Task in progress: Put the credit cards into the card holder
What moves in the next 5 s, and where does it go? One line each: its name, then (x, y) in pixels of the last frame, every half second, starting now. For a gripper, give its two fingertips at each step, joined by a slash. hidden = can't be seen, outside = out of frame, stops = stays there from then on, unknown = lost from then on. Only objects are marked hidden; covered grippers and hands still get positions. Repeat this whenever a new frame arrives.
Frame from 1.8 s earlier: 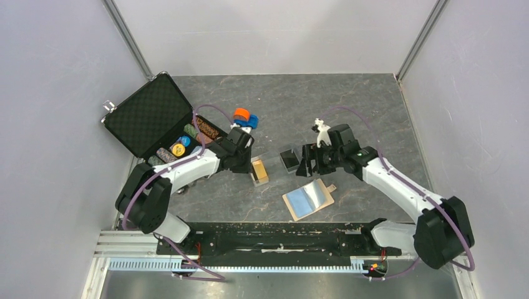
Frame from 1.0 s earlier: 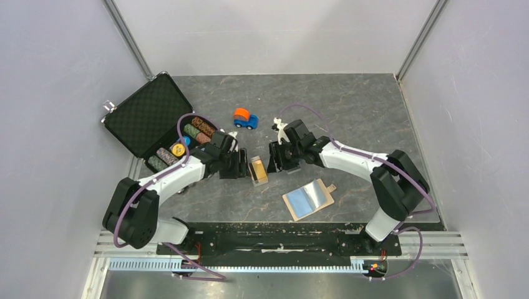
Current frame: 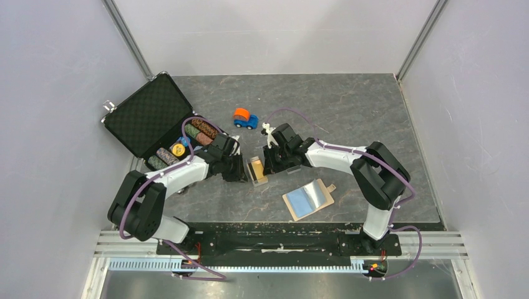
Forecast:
gold credit card with black stripe: (258, 170) (256, 170) (256, 170) (256, 170) (256, 170) (256, 169) (257, 166) (260, 164) (273, 168) stops
robot's left gripper: (245, 180)/(247, 180) (245, 180)/(246, 180) (245, 181)/(246, 181) (245, 181)/(246, 181) (245, 181)/(246, 181) (245, 181)/(246, 181) (232, 175)/(247, 174) (239, 167)/(255, 164) (259, 168)/(266, 165) (266, 168)/(268, 167) (267, 168)/(267, 168)
robot's right gripper: (265, 172)/(265, 172) (261, 172)/(261, 172) (253, 171)/(256, 170) (252, 172)/(256, 171) (255, 173)/(265, 170) (256, 174)/(258, 174) (255, 172)/(255, 172) (262, 168)/(262, 168) (277, 174)/(277, 174) (275, 171)/(275, 171) (275, 172)/(281, 172)

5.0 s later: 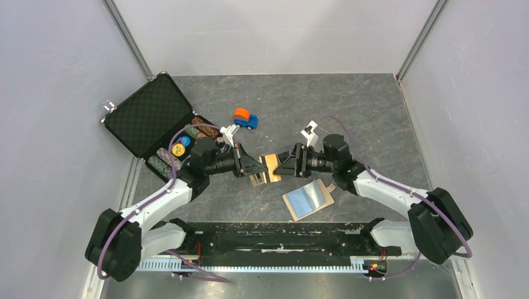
gold credit card with black stripe: (270, 168) (275, 184) (279, 200) (283, 200) (295, 194) (296, 191) (295, 192) (294, 193) (298, 194) (305, 195) (313, 197)
robot's left gripper: (267, 168)/(267, 168) (272, 187)/(272, 187) (277, 199)/(277, 199) (278, 201)/(278, 201) (294, 192)/(294, 192) (291, 191)/(291, 191) (291, 191)/(291, 191) (291, 193)/(291, 193) (284, 194)/(292, 193) (281, 203)/(287, 202) (283, 206)/(285, 206)
robot's right gripper: (275, 171)/(281, 172) (306, 178)/(321, 175) (323, 196)/(324, 195) (316, 200)/(330, 197) (303, 192)/(311, 190) (302, 190)/(311, 188) (298, 189)/(305, 186) (297, 189)/(297, 189) (300, 192)/(300, 192) (315, 193)/(315, 193) (319, 193)/(319, 193)

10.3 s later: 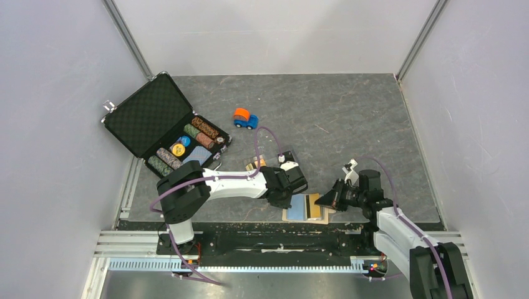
gold credit card with black stripe: (313, 206) (312, 206) (312, 205) (310, 208) (308, 210) (308, 208) (308, 206) (304, 206) (300, 208) stops
robot's right gripper: (315, 202)/(315, 202) (314, 202)/(314, 202) (314, 200)/(314, 200) (315, 205)/(315, 205) (310, 206)/(310, 206) (312, 200)/(312, 200) (310, 202)/(310, 202) (305, 202)/(305, 202) (301, 203)/(301, 203) (297, 203)/(303, 205) (295, 202)/(306, 203)

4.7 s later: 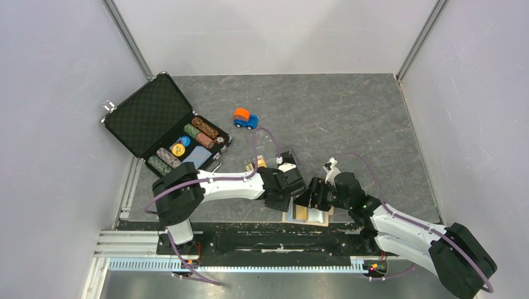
gold credit card with black stripe: (301, 209) (299, 209) (299, 210) (303, 209) (303, 210) (310, 208) (315, 207) (315, 207) (314, 208) (313, 208) (295, 206)
tan card holder with blue sleeves: (306, 210) (306, 210) (306, 210) (310, 210) (310, 211) (318, 210) (323, 210) (323, 210) (322, 210) (321, 208) (303, 205)
robot's left gripper: (277, 207)/(284, 209) (275, 205)/(283, 207) (276, 208)/(288, 209) (282, 208)/(293, 207) (284, 209)/(294, 208) (290, 209)/(297, 209) (291, 208)/(299, 207) (297, 209)/(304, 209) (305, 209)/(314, 209) (312, 211)/(312, 211) (288, 207)/(295, 207)
robot's right gripper: (295, 201)/(305, 203) (297, 204)/(303, 204) (294, 203)/(306, 202) (299, 204)/(309, 203) (298, 206)/(308, 205) (299, 206)/(317, 204) (308, 204)/(327, 201) (319, 207)/(324, 206) (321, 209)/(322, 209) (319, 208)/(321, 208) (303, 198)/(320, 194)

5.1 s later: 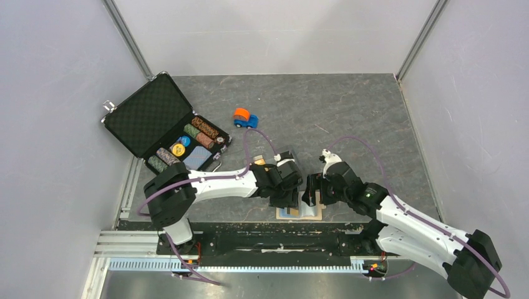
gold credit card with black stripe: (292, 206) (303, 206) (307, 206) hidden hidden hidden hidden hidden hidden hidden hidden
tan card holder with blue sleeves: (299, 205) (311, 206) (314, 206) stops
robot's left gripper: (285, 207)/(298, 207) (297, 210)/(311, 212) (302, 207)/(314, 208) (316, 206)/(327, 208) (322, 210)/(336, 213) (289, 188)/(300, 185) (254, 162)/(262, 159) (249, 172)/(251, 172) (253, 173)/(253, 173) (255, 173)/(255, 173) (250, 172)/(259, 173)
robot's right gripper: (303, 197)/(320, 193) (312, 195)/(330, 192) (316, 184)/(335, 183) (321, 167)/(342, 167) (326, 170)/(348, 170) (301, 168)/(321, 165) (270, 164)/(286, 160) (267, 169)/(278, 166) (266, 170)/(275, 168) (267, 170)/(268, 170) (267, 168)/(267, 168)

